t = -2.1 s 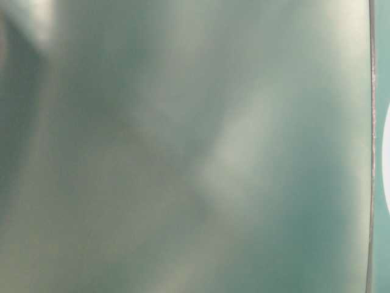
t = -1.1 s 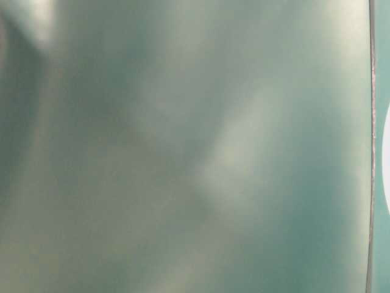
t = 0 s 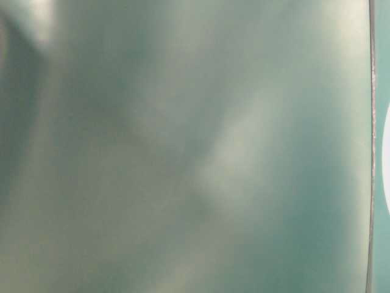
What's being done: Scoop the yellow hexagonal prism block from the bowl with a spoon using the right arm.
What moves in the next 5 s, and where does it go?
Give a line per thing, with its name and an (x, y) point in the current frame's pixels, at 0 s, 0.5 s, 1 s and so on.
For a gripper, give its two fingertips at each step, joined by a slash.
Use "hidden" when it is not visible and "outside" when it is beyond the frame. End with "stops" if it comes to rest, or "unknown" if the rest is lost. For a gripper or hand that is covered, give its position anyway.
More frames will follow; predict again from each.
red plastic spoon: hidden hidden hidden hidden hidden hidden hidden hidden (317, 36) (324, 55) (351, 72)
robot's right gripper: outside outside outside outside outside outside outside outside (294, 8)/(292, 22) (302, 31)/(296, 41) (351, 65)/(337, 72)

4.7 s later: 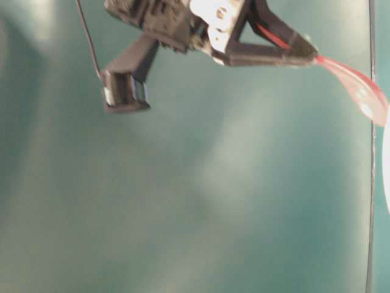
red plastic spoon: (332, 66) (363, 75) (387, 86) (389, 100) (389, 125) (389, 141) (389, 145) stops
robot's right gripper: (310, 55)/(301, 62) (369, 73)/(353, 80) (389, 80)/(369, 89) outside/(384, 106) outside/(384, 135) outside/(378, 145) outside/(374, 150) outside/(376, 155) (385, 145)/(372, 143) (379, 144)/(367, 141) (380, 147)/(368, 143)

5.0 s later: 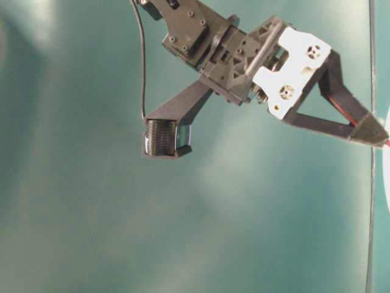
red plastic spoon: (389, 145) (352, 104) (330, 74) (349, 72) (377, 74) (388, 76) (389, 83) (389, 91) stops
robot's right gripper: (380, 147)/(368, 143) (305, 104)/(305, 99) (293, 64)/(294, 60) (316, 72)/(313, 66) (358, 75)/(351, 68) (375, 85)/(366, 76) (389, 91)/(380, 81) outside/(389, 102) outside outside outside

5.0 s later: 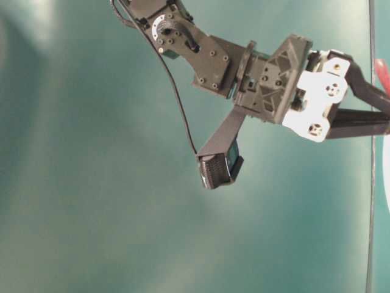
red plastic spoon: (389, 92) (365, 107) (346, 119) hidden hidden hidden hidden hidden hidden hidden hidden
robot's right gripper: outside (342, 137)/(342, 124) (324, 102)/(326, 90) (314, 63)/(316, 50) (312, 17)/(315, 10) outside outside outside outside outside outside

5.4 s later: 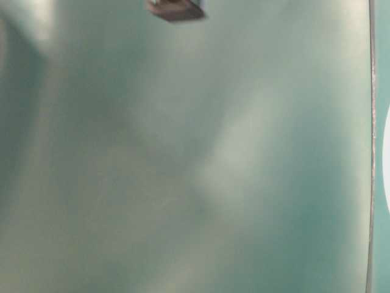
red plastic spoon: hidden hidden hidden hidden hidden hidden hidden hidden hidden (337, 15) (316, 38)
robot's right gripper: outside outside outside outside outside outside outside outside outside outside (289, 24)/(288, 34)

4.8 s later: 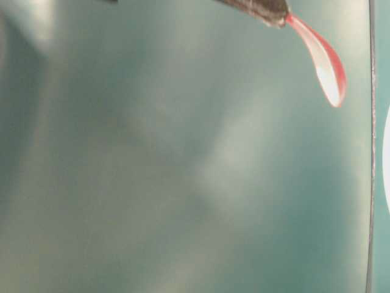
red plastic spoon: (303, 31) (335, 47) (358, 58) (380, 68) hidden hidden hidden hidden hidden (364, 148) (350, 92)
robot's right gripper: (279, 10)/(277, 23) (314, 37)/(312, 41) (326, 62)/(324, 58) (367, 68)/(362, 62) (389, 80)/(381, 73) outside outside outside outside (350, 152)/(348, 140) (324, 82)/(326, 73)

